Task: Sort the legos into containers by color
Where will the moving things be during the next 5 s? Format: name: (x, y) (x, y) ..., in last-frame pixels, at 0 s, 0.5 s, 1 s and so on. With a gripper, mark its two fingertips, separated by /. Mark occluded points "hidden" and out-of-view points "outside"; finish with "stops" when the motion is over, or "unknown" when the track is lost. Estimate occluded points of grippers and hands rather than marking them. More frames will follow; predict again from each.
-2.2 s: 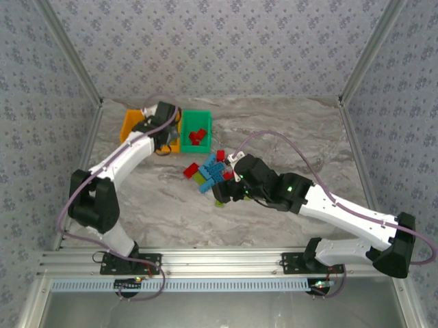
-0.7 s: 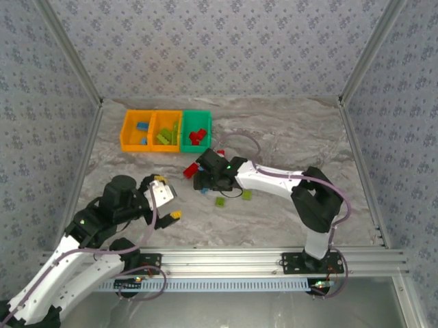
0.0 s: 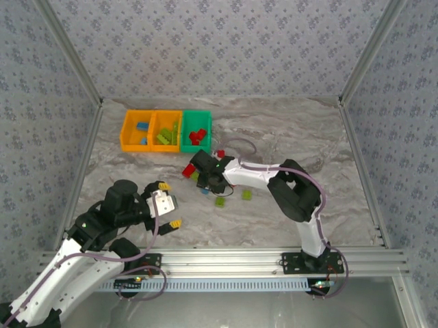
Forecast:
blue lego brick: (207, 187) hidden hidden (193, 161) hidden hidden hidden (138, 122) (140, 132) (140, 137) (140, 137)
robot's left gripper: (171, 191)/(180, 219) (172, 191)/(181, 219) (149, 170)/(172, 186) (171, 158)/(183, 152) (190, 149)/(197, 141) (194, 152)/(197, 150) (164, 137)/(169, 135) (130, 116)/(135, 112) (129, 115)/(140, 106) (189, 148)/(202, 170) (195, 186)/(196, 217)
robot's right gripper: (203, 184)/(212, 187) (215, 179)/(220, 181) (194, 158)/(200, 157) (198, 168)/(202, 164) (193, 159)/(196, 155) (190, 160)/(194, 156) (193, 169)/(207, 156) (220, 172)/(236, 160) (242, 166)/(265, 163) (235, 162)/(254, 159) (244, 174)/(256, 171)

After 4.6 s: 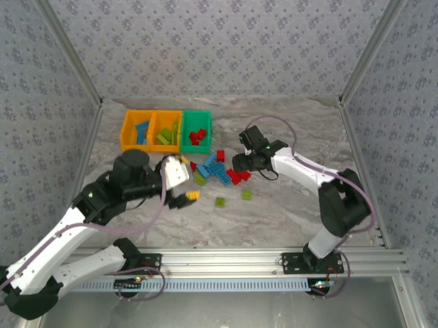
red lego brick: (242, 174) (242, 173) (242, 173) (244, 174) (247, 176) (215, 139) hidden hidden (198, 125) stops
robot's left gripper: (189, 165)/(199, 191) (196, 188)/(195, 218) (195, 187)/(195, 217) (195, 187)/(195, 217) (195, 187)/(195, 217) (187, 170)/(196, 197) (154, 147)/(177, 160) (151, 152)/(171, 153) (180, 170)/(197, 171) (183, 165)/(195, 167) (186, 166)/(192, 167)
robot's right gripper: (238, 165)/(255, 162) (246, 177)/(258, 175) (240, 176)/(252, 172) (240, 173)/(248, 171) (246, 180)/(254, 178) (221, 151)/(227, 149) (188, 127)/(199, 125) (206, 134)/(221, 127) (232, 196)/(248, 183) (231, 194)/(249, 181) (230, 192)/(248, 180)

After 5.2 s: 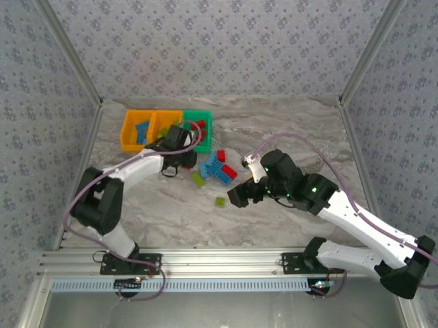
red lego brick: (188, 163) hidden hidden (194, 130) (194, 130) (194, 130) (194, 130) (194, 130) (194, 130) (194, 130) hidden
lime green lego brick: (198, 180) (198, 180) (198, 180) hidden hidden hidden hidden hidden (162, 127) stops
robot's left gripper: (187, 158)/(193, 159) (187, 121)/(199, 122) (188, 150)/(202, 147) (189, 185)/(202, 182) (196, 180)/(205, 178) (192, 178)/(195, 177) (162, 136)/(165, 135) (165, 126)/(174, 123) (176, 168)/(188, 184) (181, 180)/(192, 206) (135, 157)/(162, 167)
robot's right gripper: (230, 193)/(248, 180) (230, 188)/(250, 178) (230, 188)/(251, 179) (231, 188)/(253, 180) (234, 188)/(256, 181) (231, 189)/(253, 183) (229, 188)/(251, 182) (235, 185)/(257, 179) (238, 189)/(259, 186) (244, 191)/(250, 191) (192, 147)/(198, 145)

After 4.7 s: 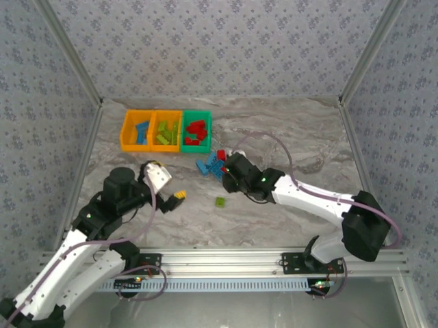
small square green lego: (220, 202) (220, 202) (220, 202) (220, 202) hidden hidden hidden hidden hidden hidden (170, 123)
robot's left gripper: (166, 168)/(184, 190) (125, 157)/(152, 162) (121, 157)/(149, 161) (156, 162)/(176, 174) (181, 180)/(192, 202) (180, 180)/(191, 202) (165, 169)/(183, 186) (123, 155)/(150, 158) (120, 157)/(147, 158) (136, 157)/(161, 165) (161, 166)/(180, 180)
robot's right gripper: (227, 178)/(233, 177) (174, 131)/(180, 129) (163, 123)/(175, 118) (205, 156)/(220, 151) (215, 204)/(234, 205) (219, 203)/(228, 204) (210, 186)/(217, 186) (167, 128)/(174, 126) (168, 120)/(180, 116) (191, 135)/(205, 129) (219, 183)/(232, 176)

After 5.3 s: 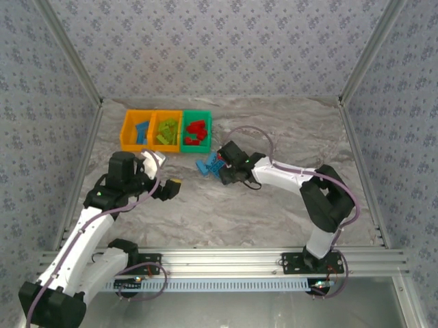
red lego brick: hidden hidden (230, 172) (237, 173) (244, 175) (227, 156) (198, 133) (194, 139) stops
robot's right gripper: (225, 176)/(236, 171) (224, 177)/(232, 174) (226, 168)/(234, 166) (245, 169)/(254, 169) (238, 170)/(248, 170) (233, 164)/(240, 164) (194, 122)/(200, 121) (201, 125)/(213, 123) (220, 144)/(233, 149) (216, 151)/(226, 156) (222, 154)/(228, 157)

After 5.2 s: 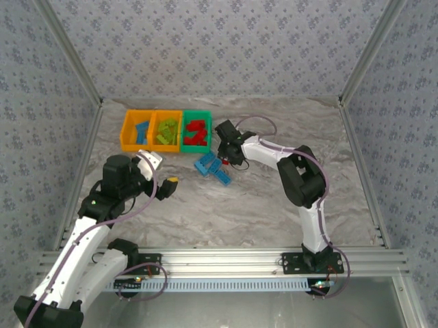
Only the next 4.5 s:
small red lego block: (225, 159) hidden hidden hidden (201, 139) stops
blue lego brick: (201, 168) (201, 168) (201, 168) (201, 168) (201, 168) hidden hidden hidden hidden (142, 127)
robot's left gripper: (155, 163)/(175, 178) (155, 163)/(175, 178) (154, 163)/(175, 178) (139, 163)/(165, 168) (169, 175)/(188, 165) (190, 172)/(204, 166) (195, 172)/(205, 169) (191, 171)/(193, 170) (138, 126)/(141, 124) (128, 120)/(138, 112)
robot's right gripper: (224, 155)/(230, 158) (229, 150)/(235, 151) (197, 120)/(204, 120) (198, 117)/(213, 116) (242, 166)/(261, 160) (252, 185)/(272, 180) (250, 184)/(270, 180) (235, 187)/(254, 183) (234, 186)/(254, 182) (242, 187)/(262, 184)

